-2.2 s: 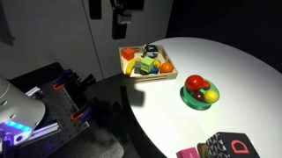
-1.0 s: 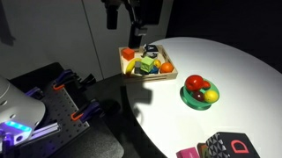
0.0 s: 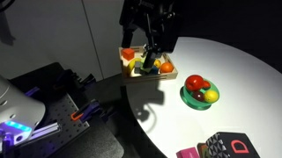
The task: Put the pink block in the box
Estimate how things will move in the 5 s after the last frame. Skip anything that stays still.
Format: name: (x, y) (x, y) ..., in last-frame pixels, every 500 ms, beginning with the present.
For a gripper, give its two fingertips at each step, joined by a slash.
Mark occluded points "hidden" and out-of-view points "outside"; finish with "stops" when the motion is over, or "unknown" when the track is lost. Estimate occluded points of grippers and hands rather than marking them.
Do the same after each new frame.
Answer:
gripper: (145, 69)/(125, 50) (149, 85)/(130, 63) (165, 98)/(145, 74) (173, 106)/(153, 82) (172, 117)/(158, 91) (173, 127)/(160, 98) (179, 140)/(166, 108) (178, 141)/(166, 109) (176, 143)/(165, 111) (180, 148)/(169, 117) (184, 156)/(172, 124)

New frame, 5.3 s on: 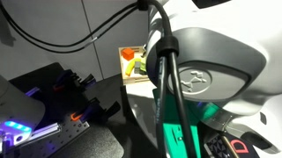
gripper: outside/(175, 129) outside/(181, 134) outside/(184, 137) outside/(185, 139) outside/(186, 143) outside/(185, 145) outside/(187, 152) outside/(187, 150) outside/(186, 143) (191, 146)/(182, 130) (182, 120)/(174, 106)

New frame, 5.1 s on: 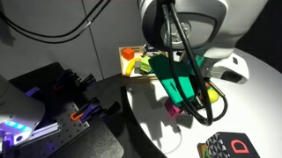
pink block: (174, 107) (173, 100) (173, 99) (174, 92) (173, 72) (164, 56) (154, 42) (142, 40) (133, 45) (129, 51) (129, 56)
gripper: (181, 113)/(173, 100) (179, 105)/(172, 92) (179, 105)/(172, 92) (180, 97)/(173, 86) (179, 75)/(171, 67) (171, 56)/(163, 49) (159, 43)/(151, 38) (146, 41)/(139, 35) (136, 47)/(130, 41) (134, 51)/(127, 46) (134, 56)/(127, 50)

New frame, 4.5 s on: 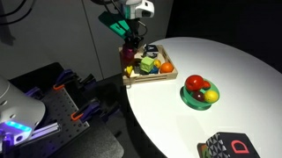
pink block: (129, 51) (130, 56) (132, 62) (133, 66) (132, 69) (134, 72) stops
gripper: (134, 52)/(127, 46) (134, 57)/(128, 51) (136, 64)/(130, 57) (138, 67)/(131, 61) (137, 69)/(130, 62) (141, 67)/(130, 57) (144, 61)/(133, 50) (148, 52)/(137, 40) (146, 44)/(133, 30) (147, 39)/(131, 26) (158, 34)/(139, 23)

